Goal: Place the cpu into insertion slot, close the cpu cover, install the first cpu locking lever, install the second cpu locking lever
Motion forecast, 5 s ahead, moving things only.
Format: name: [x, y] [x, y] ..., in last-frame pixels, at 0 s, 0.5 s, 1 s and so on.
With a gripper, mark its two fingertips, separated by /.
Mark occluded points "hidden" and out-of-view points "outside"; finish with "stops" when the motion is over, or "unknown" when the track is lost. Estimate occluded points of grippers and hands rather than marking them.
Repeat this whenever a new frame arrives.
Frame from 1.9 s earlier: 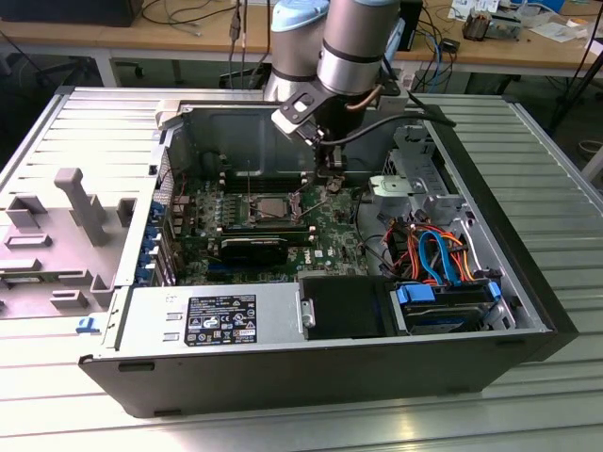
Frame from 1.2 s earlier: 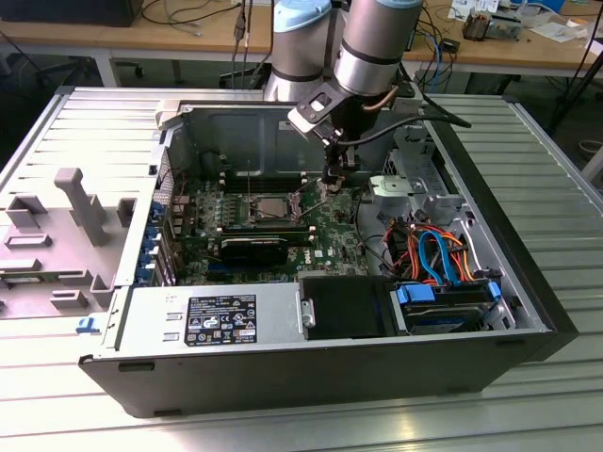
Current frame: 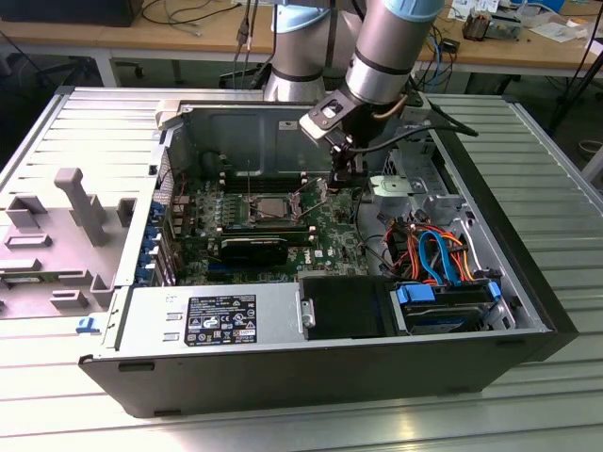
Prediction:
metal cpu socket cover: [310, 197] [309, 195] [307, 194] [304, 193] [302, 193] [301, 192] [299, 192] [296, 191] [290, 192] [282, 194] [273, 204]
gripper: [334, 186]/[334, 185] [331, 186]/[331, 186] [326, 186]/[326, 186] [320, 187]/[320, 186] [317, 187]/[317, 187] [314, 188]/[314, 187] [311, 188]/[311, 187] [307, 188]/[307, 187] [303, 188]/[303, 188] [300, 189]/[300, 188] [295, 191]/[295, 191]

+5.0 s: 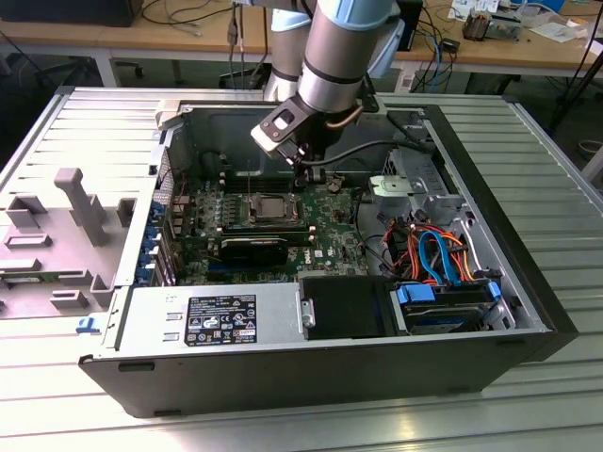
gripper: [295, 191]/[295, 191] [283, 194]/[283, 194] [269, 199]/[269, 199] [262, 204]/[262, 204] stops

